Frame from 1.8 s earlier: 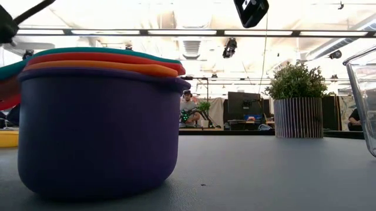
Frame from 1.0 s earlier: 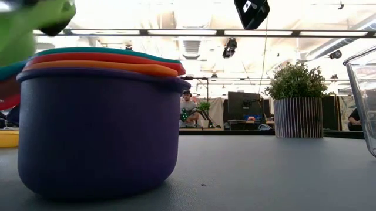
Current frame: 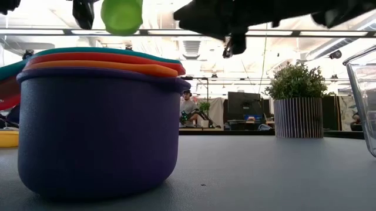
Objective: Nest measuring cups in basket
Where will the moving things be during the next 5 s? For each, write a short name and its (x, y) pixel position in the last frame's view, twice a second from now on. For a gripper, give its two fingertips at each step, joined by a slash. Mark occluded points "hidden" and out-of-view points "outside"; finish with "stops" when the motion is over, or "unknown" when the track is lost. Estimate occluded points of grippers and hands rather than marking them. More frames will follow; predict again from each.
green measuring cup: (122, 12) (122, 13) (122, 13) (125, 19) (140, 16) (156, 11) (160, 26) (161, 32) (166, 43) (169, 45) (172, 46)
robot's left gripper: outside outside outside outside outside outside outside (154, 0)/(150, 23) outside/(147, 20) (154, 3)/(149, 24) (162, 14)/(156, 36)
robot's right gripper: (177, 22)/(180, 27) (146, 27)/(150, 33) (135, 36)/(139, 39) (141, 47)/(141, 47) (160, 34)/(160, 34) (178, 20)/(178, 20) (182, 43)/(182, 43) (182, 47)/(182, 47) (187, 62)/(187, 62) (192, 53)/(192, 53) (194, 51)/(194, 51)

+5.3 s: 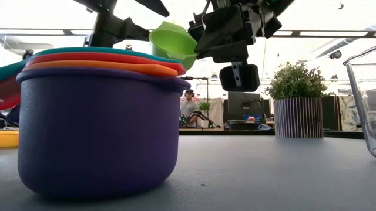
green measuring cup: (173, 46) (173, 47) (173, 39) (149, 32) (126, 25) (103, 18) (85, 28) (84, 38) stops
robot's left gripper: (167, 17)/(162, 39) (177, 31)/(176, 38) (174, 36)/(174, 36) (164, 45)/(164, 45) (129, 51)/(129, 51) (132, 76)/(132, 76) (139, 75)/(137, 78) (139, 71)/(122, 90) (105, 45)/(81, 51) (122, 18)/outside (142, 86)/(122, 81)
robot's right gripper: (196, 49)/(196, 50) (196, 49)/(196, 49) (198, 38)/(199, 44) (209, 15)/(212, 35) (211, 13)/(212, 25) (211, 27)/(213, 36) (209, 34)/(211, 43) stops

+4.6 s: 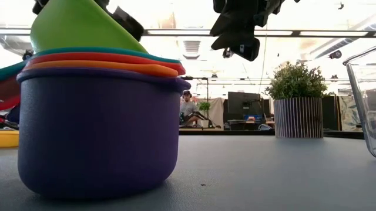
robot's left gripper: (127, 30)/(105, 14) (146, 99)/(127, 98) (147, 101)/(136, 100) (129, 98)/(129, 98) (116, 42)/(116, 41) (125, 69)/(110, 61) (136, 92)/(120, 86) (128, 99)/(109, 92) (109, 96)/(88, 87) (100, 48)/(75, 31) (94, 61)/(65, 46)
robot's right gripper: (211, 33)/(212, 43) (211, 33)/(212, 43) (212, 36)/(213, 46) (212, 37)/(213, 46) (210, 33)/(211, 43) (211, 79)/(209, 82) (176, 112)/(176, 111) (138, 95)/(141, 95) (125, 74)/(129, 76) (110, 53)/(115, 58) (131, 41)/(133, 47)

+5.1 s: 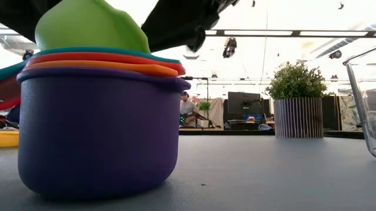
green measuring cup: (90, 39) (98, 35) (105, 30) (112, 26) (133, 30) (148, 37) (142, 54) (136, 72) (133, 82) stops
purple measuring cup: (97, 131) (97, 131) (97, 131) (97, 131) (108, 131) (118, 130) (122, 130) (126, 130) stops
orange measuring cup: (97, 111) (97, 111) (97, 111) (97, 111) (109, 112) (120, 113) (124, 113) (128, 113) stops
red measuring cup: (93, 98) (93, 98) (93, 98) (93, 98) (104, 100) (114, 101) (117, 101) (121, 102) stops
teal measuring cup: (93, 86) (93, 86) (93, 86) (93, 86) (104, 88) (114, 89) (117, 90) (121, 91) stops
robot's left gripper: (91, 65)/(60, 51) (97, 62)/(64, 46) (111, 84)/(90, 79) (86, 72)/(86, 72) (89, 43)/(89, 43) (103, 54)/(103, 54) (88, 72)/(81, 77) (68, 41)/(12, 41) (80, 26)/outside (113, 62)/(59, 36) (105, 89)/(54, 66)
robot's right gripper: (141, 39)/(144, 44) (149, 18)/(151, 24) (151, 13)/(154, 19) (153, 15)/(155, 21) (154, 18)/(157, 24) (158, 12)/(160, 17) (159, 4)/(161, 10) (159, 5)/(161, 11) (159, 5)/(161, 11) (161, 7)/(162, 13) (161, 8)/(163, 14)

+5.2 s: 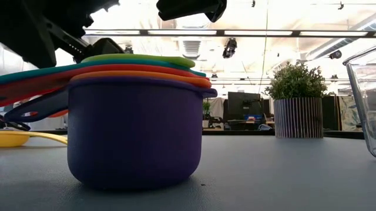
green measuring cup: (133, 82) (133, 79) (149, 84) (153, 86) (153, 86) (153, 86) (160, 88) (164, 92) (162, 95) stops
purple measuring cup: (129, 130) (129, 130) (149, 129) (154, 128) (154, 128) (154, 128) (160, 129) (164, 129) stops
orange measuring cup: (130, 113) (130, 113) (150, 113) (154, 113) (154, 113) (154, 113) (161, 115) (165, 117) stops
red measuring cup: (123, 102) (123, 102) (140, 100) (145, 100) (145, 100) (145, 100) (152, 104) (158, 108) (160, 110) stops
teal measuring cup: (123, 91) (123, 91) (139, 90) (143, 89) (143, 89) (143, 89) (151, 94) (157, 100) (160, 102) stops
robot's left gripper: (103, 92)/(52, 69) (97, 89)/(41, 57) (62, 93)/outside (83, 100)/(14, 67) (104, 98)/(73, 81) (87, 116)/(86, 115) (82, 117)/(82, 117) (78, 114)/(78, 114) (79, 110)/(79, 110) (83, 113)/(82, 113) (93, 88)/(90, 87)
robot's right gripper: (161, 8)/(163, 14) (162, 8)/(163, 14) (163, 10)/(164, 15) outside/(165, 6) outside (76, 6)/(76, 6) (73, 61)/(73, 61) (99, 88)/(99, 88) (103, 88)/(103, 88) (101, 69)/(101, 69) (109, 0)/(109, 0)

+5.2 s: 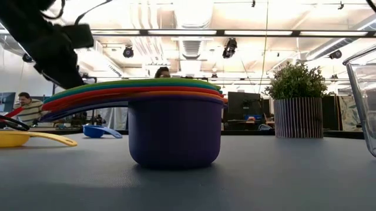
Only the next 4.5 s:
robot's left gripper: (89, 99)/(89, 97) (97, 107)/(103, 107) (100, 116)/(109, 117) (102, 125)/(114, 127) (105, 124)/(118, 126) (99, 133)/(111, 136) (109, 126)/(118, 127) (106, 113)/(115, 115) (103, 128)/(112, 132) (108, 133)/(109, 134)
robot's right gripper: outside outside (211, 0)/(211, 0) outside outside outside outside outside outside (215, 10)/(215, 10)

